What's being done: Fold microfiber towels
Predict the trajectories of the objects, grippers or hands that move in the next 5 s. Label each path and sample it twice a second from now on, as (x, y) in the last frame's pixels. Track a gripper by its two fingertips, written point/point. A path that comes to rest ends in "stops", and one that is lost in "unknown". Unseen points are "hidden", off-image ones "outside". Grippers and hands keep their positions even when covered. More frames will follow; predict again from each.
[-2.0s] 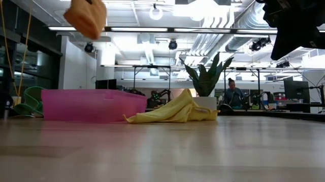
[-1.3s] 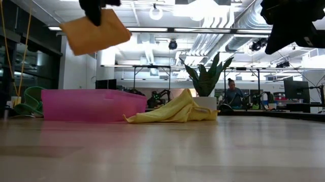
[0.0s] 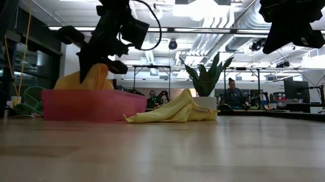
orange microfiber towel: (84, 87) (87, 90) (91, 93) (93, 96) (94, 97) (94, 99) (94, 101) (94, 106) stops
robot's left gripper: (84, 74)/(84, 74) (93, 80)/(93, 80) (100, 84)/(94, 81) (120, 80)/(108, 78) (123, 57)/(121, 56) (100, 58)/(100, 58) (100, 81)/(100, 81) (108, 103)/(108, 103) (113, 84)/(113, 84) (82, 86)/(82, 86) (86, 89)/(86, 89)
robot's right gripper: (266, 53)/(266, 53) (265, 52)/(265, 52) (265, 52)/(265, 52) (265, 52)/(265, 52) (265, 52)/(265, 52) (265, 52)/(265, 52) (263, 52)/(263, 52) (262, 51)/(262, 51) (262, 51)/(262, 51) (262, 51)/(262, 51) (260, 49)/(260, 49)

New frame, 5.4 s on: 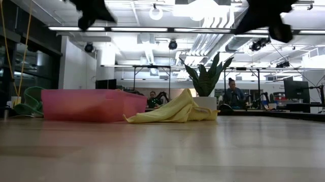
yellow microfiber towel: (177, 110) (177, 110) (177, 110) (177, 110) (192, 97) (207, 86) (218, 89) (219, 91) (219, 91) (219, 91) (215, 91)
robot's left gripper: (118, 18)/(118, 18) outside outside outside outside outside (171, 41)/(173, 32) (198, 97)/(207, 90) (193, 106)/(204, 104) (193, 110)/(194, 110) (185, 60)/(185, 60)
robot's right gripper: (236, 35)/(236, 35) (222, 72)/(223, 74) (221, 115)/(218, 110) (216, 111)/(215, 108) (215, 87)/(214, 87) (212, 9)/(212, 9) (220, 28)/(220, 28) (220, 28)/(220, 28) (220, 28)/(220, 28) (220, 28)/(220, 28) (225, 28)/(225, 28)

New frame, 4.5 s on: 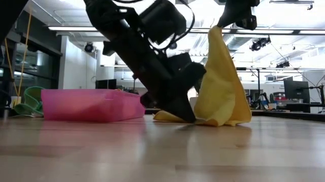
yellow microfiber towel: (219, 91) (215, 91) (199, 67) (198, 44) (209, 55) (220, 57) (215, 68) (222, 82) (228, 96) (230, 106) (228, 113)
robot's left gripper: (193, 110)/(194, 110) (185, 60)/(185, 60) outside outside outside (165, 4)/(165, 4) (159, 17)/(159, 17) (137, 41)/(137, 40) (143, 57)/(143, 57) (152, 70)/(152, 70) (159, 86)/(159, 86)
robot's right gripper: (220, 28)/(220, 28) (225, 28)/(225, 28) (248, 2)/(248, 2) outside (271, 5)/(271, 5) (268, 5)/(268, 5) (273, 10)/(273, 10) outside outside (287, 91)/(287, 91) (286, 102)/(286, 102)

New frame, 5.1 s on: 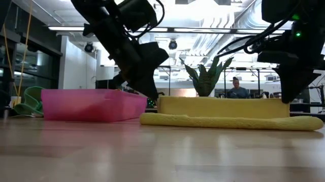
yellow microfiber towel: (227, 115) (229, 117) (231, 120) (232, 122) (232, 122) (232, 122) (232, 122) (257, 121) (277, 118) (279, 111) (266, 110)
robot's left gripper: (158, 90)/(158, 90) (157, 88)/(158, 88) (153, 90)/(156, 89) (153, 61)/(159, 58) (174, 36)/(177, 27) outside outside outside outside (169, 9)/outside (178, 68)/(180, 64)
robot's right gripper: (286, 102)/(286, 102) (284, 102)/(284, 102) (282, 102)/(286, 102) (278, 86)/(287, 87) (294, 110)/(311, 116) (282, 123)/(302, 129) (281, 125)/(295, 129) (299, 126)/(300, 127) outside (293, 80)/(293, 80) (251, 87)/(251, 87)

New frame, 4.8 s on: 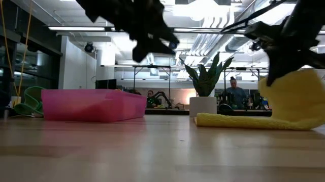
yellow microfiber towel: (276, 109) (252, 111) (240, 113) (239, 115) (241, 119) (241, 119) (241, 119) (243, 119) (268, 117) (299, 115) (290, 114)
robot's left gripper: (176, 43)/(180, 34) (180, 90)/(180, 90) (182, 99)/(182, 99) (182, 99)/(182, 99) (182, 99)/(182, 99) (181, 100)/(181, 100) (182, 100)/(182, 100) (181, 100)/(182, 99) (180, 100)/(180, 100) (182, 99)/(182, 99) (188, 93)/(188, 93)
robot's right gripper: (270, 86)/(270, 86) (234, 88)/(234, 88) (216, 94)/(216, 94) (215, 96)/(215, 96) (203, 85)/(215, 95) (255, 92)/(274, 100) (258, 116)/(279, 125) (255, 118)/(271, 125) (293, 114)/(294, 115) (317, 98)/(317, 98) (288, 104)/(288, 104)

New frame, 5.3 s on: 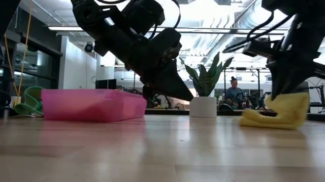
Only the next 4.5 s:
yellow microfiber towel: (279, 113) (272, 115) (272, 117) (281, 121) (283, 121) (284, 121) (284, 121) (280, 121) (277, 121) (277, 121)
robot's left gripper: (192, 88)/(192, 88) (193, 87)/(193, 87) (193, 87)/(193, 87) (202, 77)/(202, 77) (227, 93)/(227, 93) (233, 109)/(233, 109) (227, 120)/(227, 120) (202, 113)/(202, 113) (215, 72)/(215, 72) (217, 79)/(217, 79)
robot's right gripper: (275, 101)/(275, 101) (247, 97)/(258, 102) (230, 82)/(242, 90) (297, 79)/(315, 86) outside outside (303, 124)/(303, 124) (305, 113)/(305, 113) (298, 104)/(304, 108) (285, 113)/(306, 126)

